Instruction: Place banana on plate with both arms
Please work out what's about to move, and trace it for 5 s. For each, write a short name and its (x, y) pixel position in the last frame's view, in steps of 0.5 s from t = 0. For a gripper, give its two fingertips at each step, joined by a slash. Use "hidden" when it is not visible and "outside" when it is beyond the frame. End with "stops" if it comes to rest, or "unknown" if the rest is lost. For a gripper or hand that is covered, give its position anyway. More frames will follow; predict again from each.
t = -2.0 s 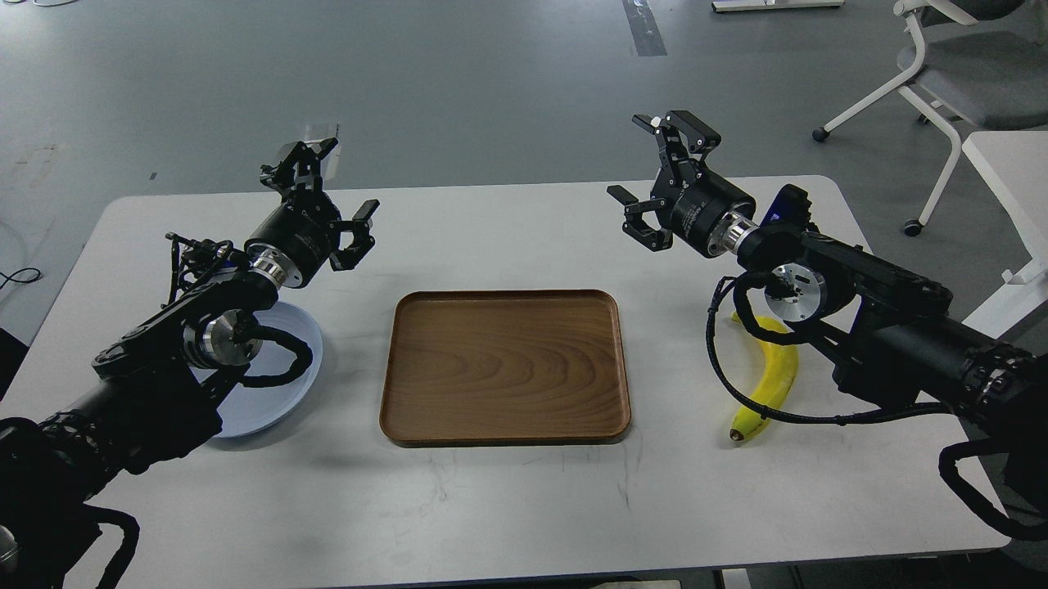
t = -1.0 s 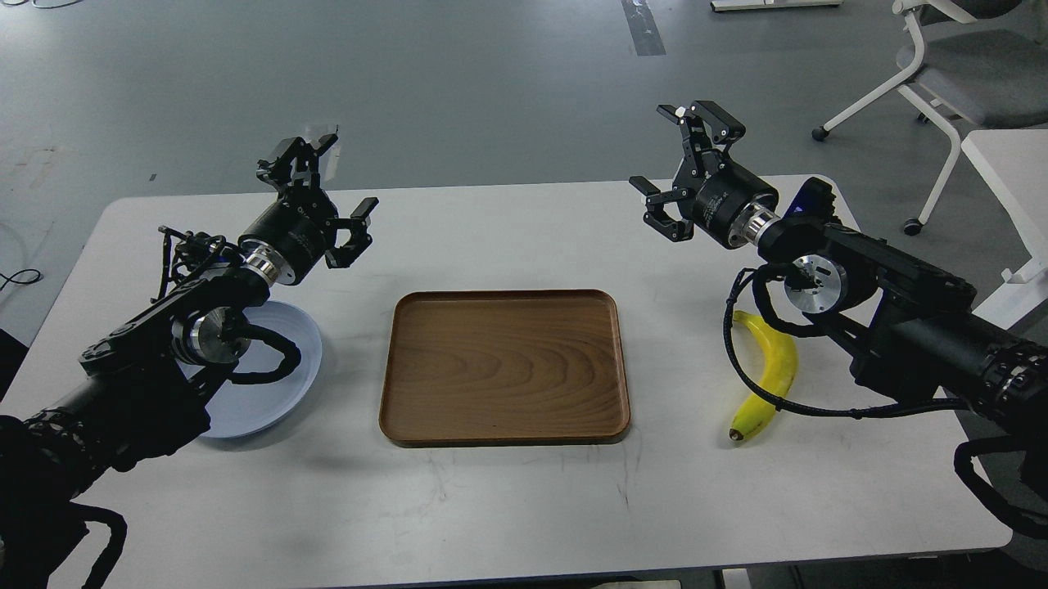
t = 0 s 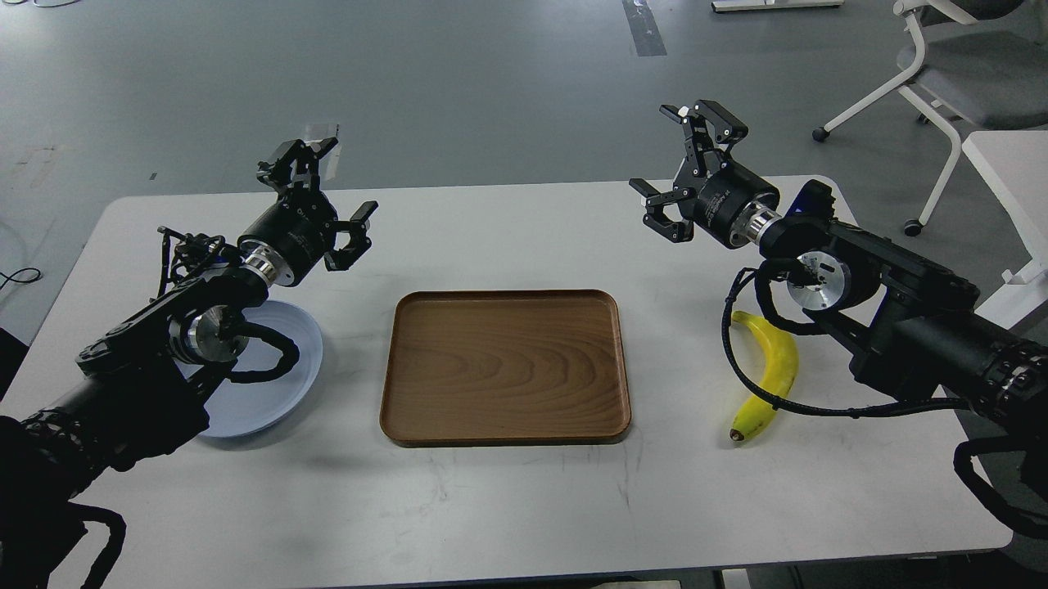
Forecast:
light blue plate: (244, 368) (244, 368) (244, 368) (244, 368) (244, 368) (244, 368) (244, 368) (250, 356) (367, 301) (486, 336) (512, 350)
robot's left gripper: (328, 145)/(366, 202) (315, 110)/(326, 170) (293, 230)/(244, 229) (206, 340)/(153, 344) (185, 364)/(139, 375) (184, 369)/(143, 378) (189, 369)/(187, 370) (179, 353)/(179, 353) (299, 280)/(299, 280) (448, 309)/(448, 309) (465, 317)/(458, 317)
robot's right gripper: (669, 113)/(638, 179) (672, 114)/(641, 180) (673, 116)/(644, 182) (673, 123)/(644, 188) (673, 124)/(645, 189) (672, 135)/(647, 200) (672, 144)/(649, 208) (668, 148)/(648, 213) (733, 98)/(702, 165) (820, 68)/(780, 138) (828, 75)/(787, 145)

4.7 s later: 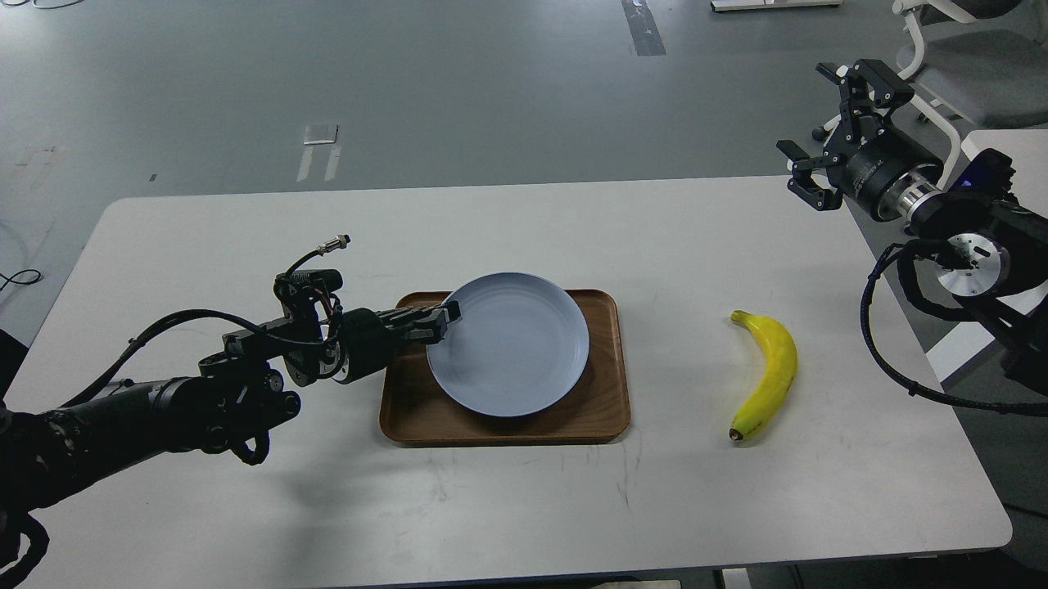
light blue plate: (508, 345) (516, 353) (522, 359) stops
yellow banana: (773, 373) (773, 373) (773, 373) (773, 373) (773, 373) (773, 373) (775, 367) (774, 356) (658, 284) (558, 319) (535, 335)
robot's left gripper: (457, 311)/(457, 311) (480, 313)/(444, 312) (435, 189)/(409, 223) (380, 111)/(393, 176) (380, 106)/(405, 171) (372, 110)/(399, 174) stops
robot's right gripper: (827, 71)/(786, 141) (826, 76)/(785, 145) (827, 88)/(797, 157) (824, 248)/(874, 266) (808, 327)/(857, 337) (782, 366)/(827, 374) (761, 350)/(799, 356) (779, 348)/(779, 348) (649, 264)/(649, 264) (541, 315)/(541, 315) (525, 344)/(553, 314)

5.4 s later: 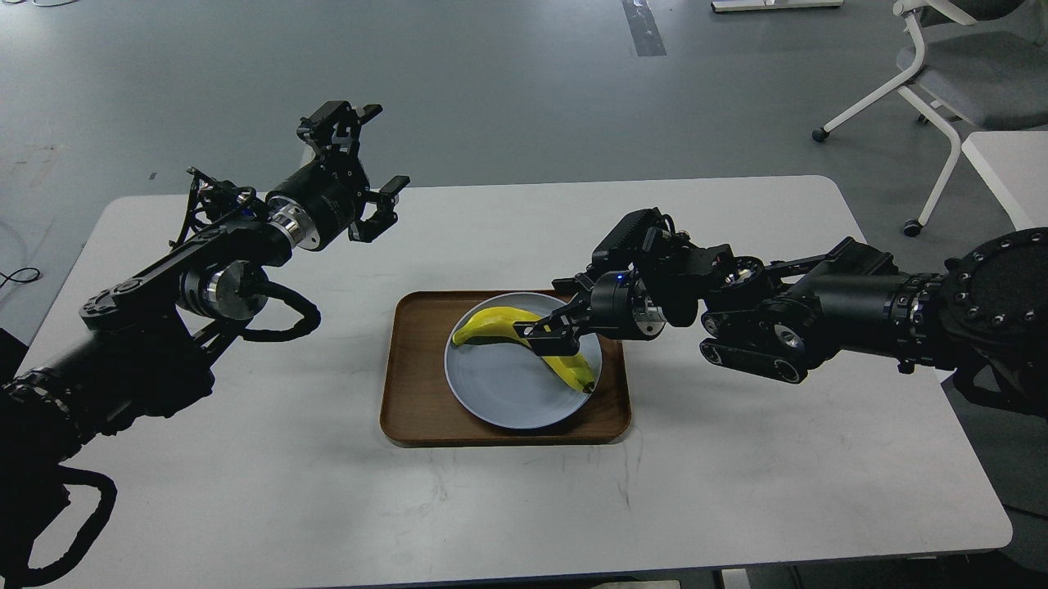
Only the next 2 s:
robot's left gripper: (371, 110)/(399, 175) (277, 63)/(311, 133) (291, 58)/(328, 129) (339, 73)/(373, 142) (362, 98)/(393, 163)
robot's right gripper: (523, 331)/(562, 292) outside/(632, 57) outside/(670, 80) (674, 21)/(660, 100) (677, 68)/(661, 142)

